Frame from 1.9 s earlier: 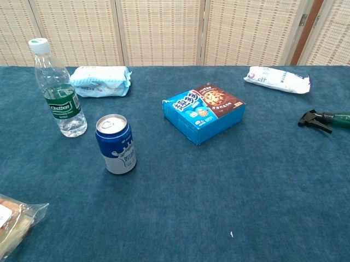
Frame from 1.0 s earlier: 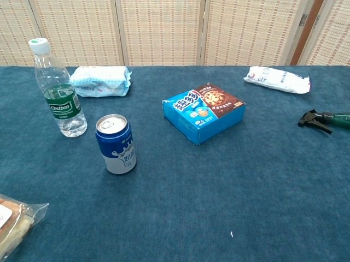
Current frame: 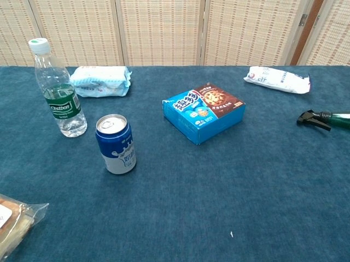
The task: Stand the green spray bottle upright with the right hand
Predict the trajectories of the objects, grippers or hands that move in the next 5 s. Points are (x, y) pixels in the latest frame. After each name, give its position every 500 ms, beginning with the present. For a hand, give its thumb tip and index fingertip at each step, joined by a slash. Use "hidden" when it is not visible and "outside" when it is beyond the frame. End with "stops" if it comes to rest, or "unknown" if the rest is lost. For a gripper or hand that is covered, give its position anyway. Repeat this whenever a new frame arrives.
green spray bottle: (337, 121) (337, 121) (336, 121) (336, 121) (337, 122) (339, 124) (340, 124) (341, 117) (342, 98) (345, 71) (346, 43)
right robot hand: outside (349, 134)/(349, 96) (349, 136)/(337, 101) (349, 137)/(327, 103) (348, 135)/(327, 109) (349, 136)/(334, 114) (349, 135)/(336, 117) (349, 127)/(338, 109) (349, 110)/(339, 90) outside outside

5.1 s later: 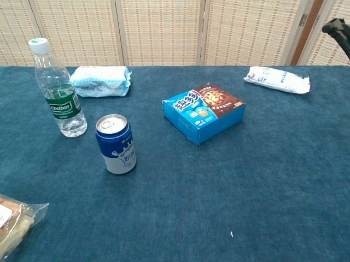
green spray bottle: (347, 37) hidden hidden (348, 114) (343, 123) (340, 133) (340, 141) (341, 152) (341, 155) stops

